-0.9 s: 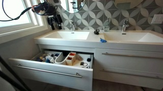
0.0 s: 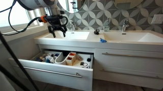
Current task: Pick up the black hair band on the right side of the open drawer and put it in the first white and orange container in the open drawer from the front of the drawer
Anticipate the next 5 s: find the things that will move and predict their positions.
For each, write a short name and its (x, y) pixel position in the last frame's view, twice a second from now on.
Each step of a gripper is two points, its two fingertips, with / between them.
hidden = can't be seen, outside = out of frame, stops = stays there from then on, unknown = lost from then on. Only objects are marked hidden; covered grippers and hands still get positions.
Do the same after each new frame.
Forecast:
gripper: (65, 37)/(56, 37) (72, 48)/(62, 49) (76, 52)/(66, 54) (76, 52)/(66, 54) (81, 56)/(72, 59) (84, 60)/(76, 63) (85, 62)/(78, 64) (86, 63)/(78, 66) (85, 64)/(79, 67) (85, 64)/(80, 67) (84, 65)/(82, 66)

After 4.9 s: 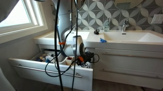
black hair band: (85, 64) (85, 65) (86, 64) (83, 61) (79, 59) (75, 58) (72, 57) (70, 57) (70, 58) hidden hidden
gripper: (85, 65)/(81, 66) (83, 66)/(83, 66) (83, 66)/(83, 66) (83, 62)/(83, 62) (73, 58)/(73, 59) (66, 55)/(66, 55) (66, 56)/(66, 56) (67, 56)/(67, 56) (68, 57)/(67, 57) (70, 55)/(66, 57) (72, 54)/(64, 57)

